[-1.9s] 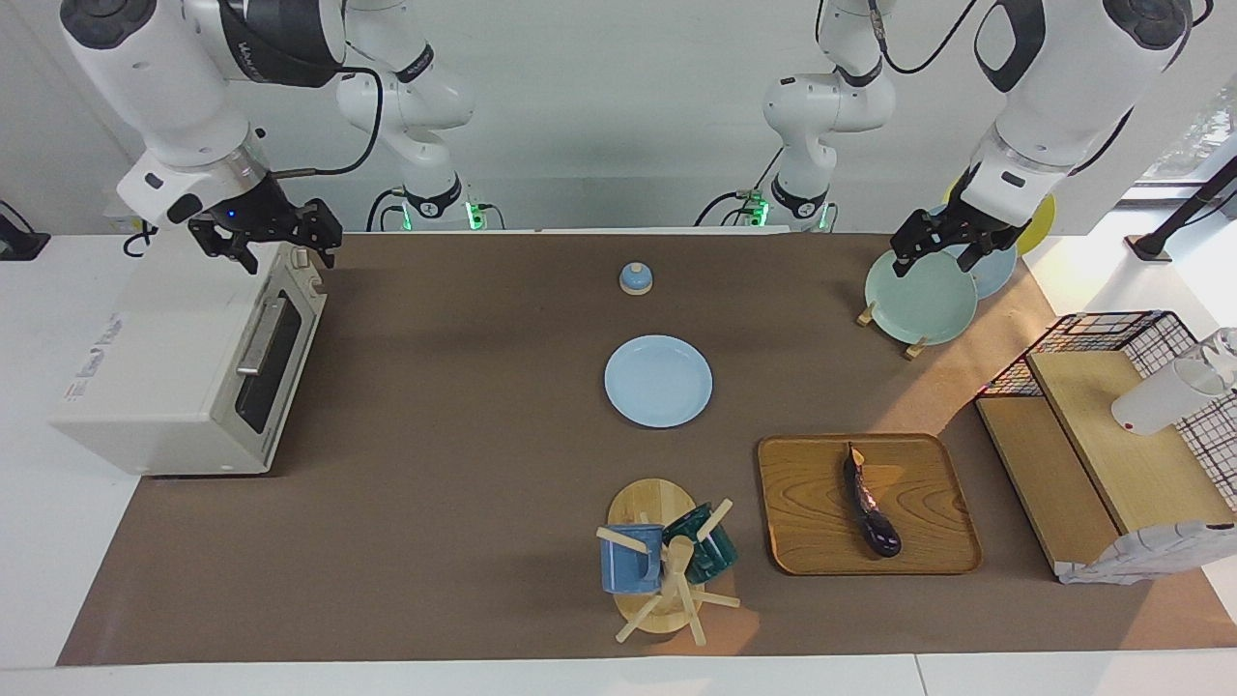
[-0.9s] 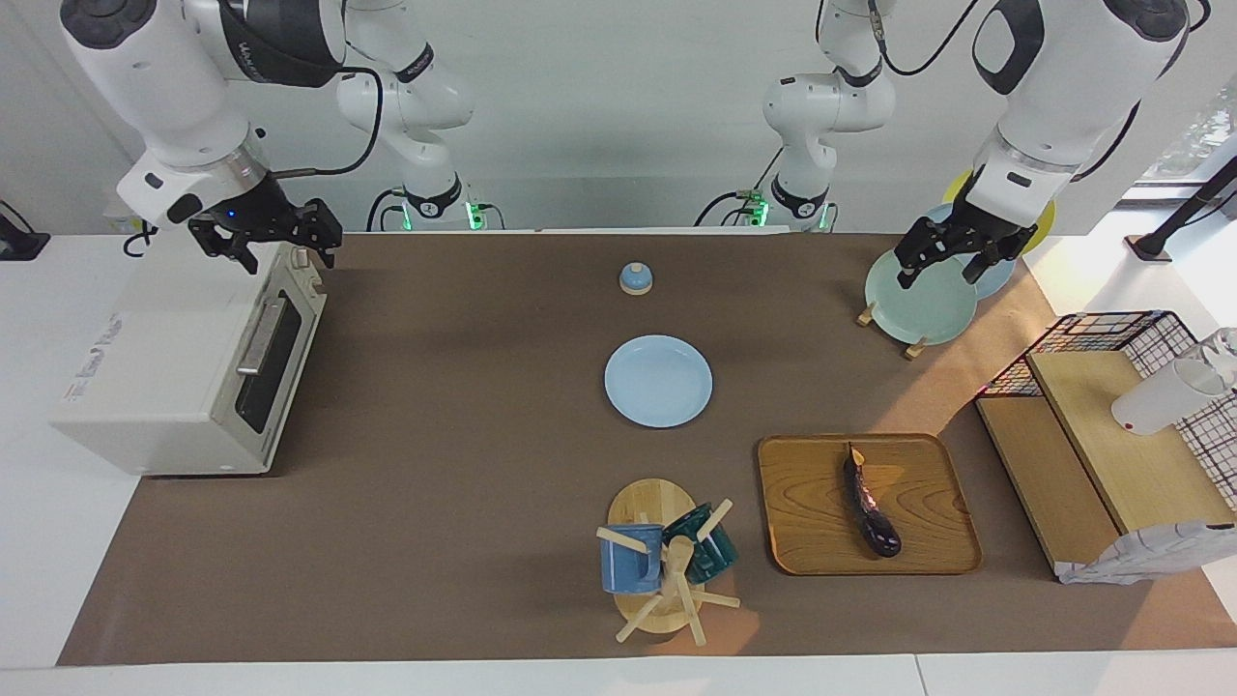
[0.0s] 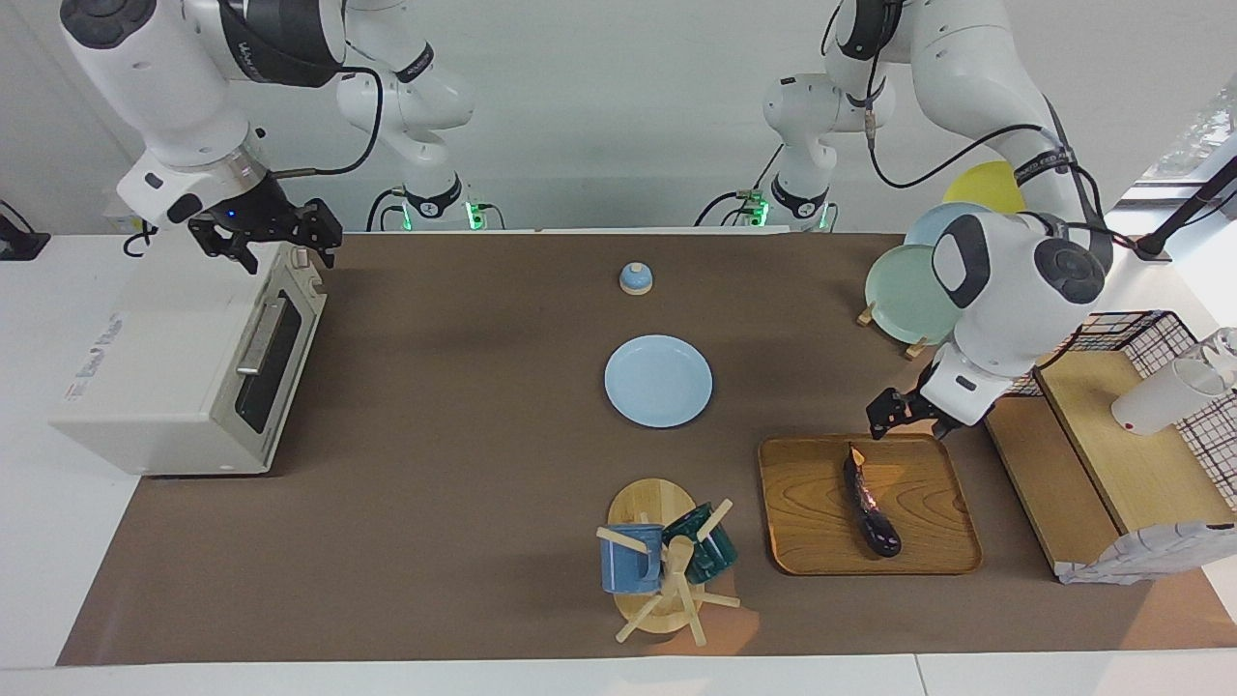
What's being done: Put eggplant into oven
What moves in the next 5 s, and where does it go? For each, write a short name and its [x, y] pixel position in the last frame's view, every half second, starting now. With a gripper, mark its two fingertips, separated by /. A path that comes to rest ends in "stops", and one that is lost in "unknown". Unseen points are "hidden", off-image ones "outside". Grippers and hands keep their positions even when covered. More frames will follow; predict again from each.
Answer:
dark purple eggplant: [870, 507] [870, 507] [870, 507] [869, 507] [866, 503] [849, 447] [757, 380] [685, 374] [665, 377] [657, 378] [649, 379]
oven door with glass window: [274, 362] [274, 362] [274, 362] [274, 362] [274, 362] [275, 362] [280, 362] [306, 374] [333, 387] stops
robot's left gripper: [881, 436]/[938, 435] [851, 481]/[905, 481] [832, 488]/[884, 489] [831, 488]/[876, 490] [845, 489]/[860, 490] [834, 415]/[851, 417] [733, 361]/[749, 362] [669, 365]/[683, 366] [655, 373]/[669, 374] [650, 369]/[696, 372] [806, 353]/[862, 357]
robot's right gripper: [256, 268]/[326, 263] [247, 264]/[317, 260] [223, 259]/[292, 258] [239, 304]/[268, 301] [255, 322]/[256, 322] [264, 333]/[264, 333] [284, 337]/[285, 337] [351, 366]/[351, 366] [388, 397]/[388, 397] [409, 405]/[415, 404] [504, 390]/[541, 379]

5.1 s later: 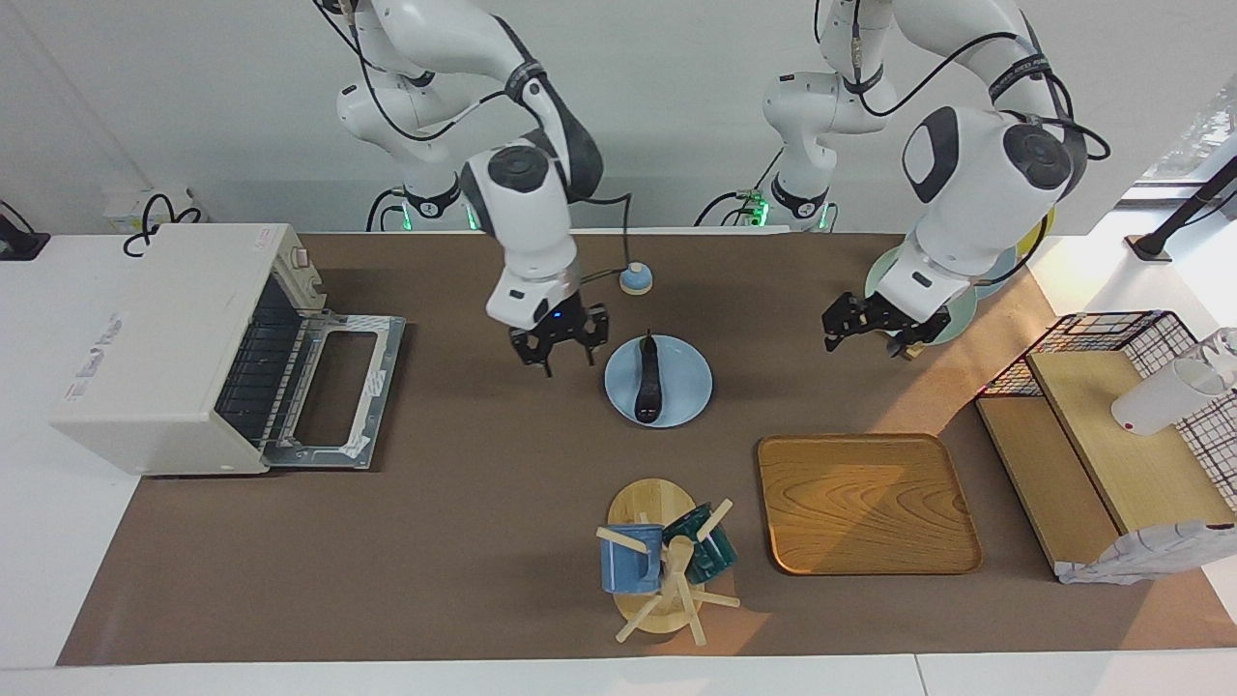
dark purple eggplant: [647, 379] [648, 379] [655, 379] [612, 392] [465, 385] [311, 377] [259, 374] [263, 373] [286, 367] stops
light blue plate: [657, 381] [658, 381] [665, 381] [624, 394] [476, 382] [326, 372] [275, 372] stops
robot's left gripper: [835, 348]/[892, 352] [876, 302]/[936, 303] [889, 272]/[952, 274] [886, 266]/[948, 267] [890, 263]/[953, 265] [891, 266]/[954, 267] [909, 270]/[972, 268] stops
robot's right gripper: [552, 373]/[590, 362] [679, 385]/[718, 380] [696, 390]/[727, 387] [675, 386]/[676, 386] [542, 372]/[544, 372] [375, 347]/[376, 347] [330, 351]/[331, 351] [324, 354]/[335, 351] [373, 362]/[374, 362] [396, 396]/[397, 396] [400, 394]/[401, 393]

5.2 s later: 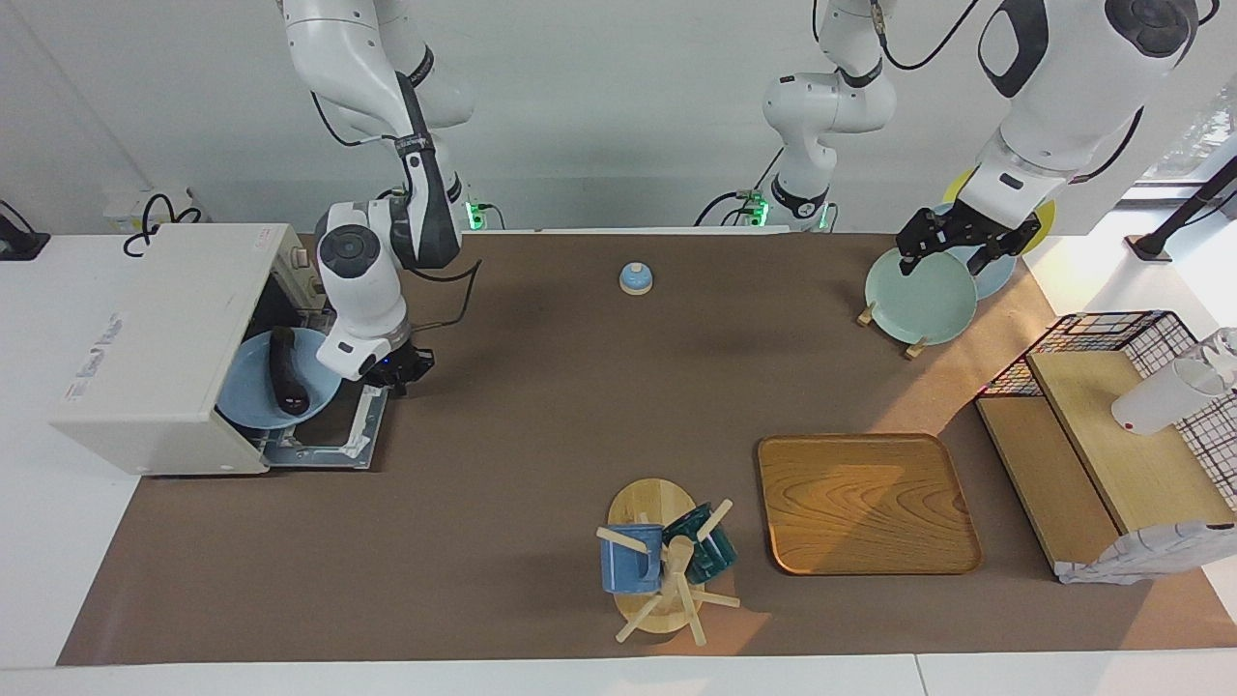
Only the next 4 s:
dark purple eggplant: [286, 367] [286, 367] [259, 367] hidden hidden hidden hidden hidden hidden
light blue plate: [280, 377] [280, 377] [255, 375] [226, 371] stops
oven door with glass window: [336, 391] [336, 390] [312, 377] [283, 364] stops
robot's right gripper: [401, 393]/[401, 392] [395, 390]/[395, 389] [355, 373]/[356, 373] [272, 352]/[278, 350] [254, 329]/[311, 316] [262, 274]/[333, 267] [257, 272]/[327, 267] [262, 263]/[332, 258] [256, 260]/[326, 258]

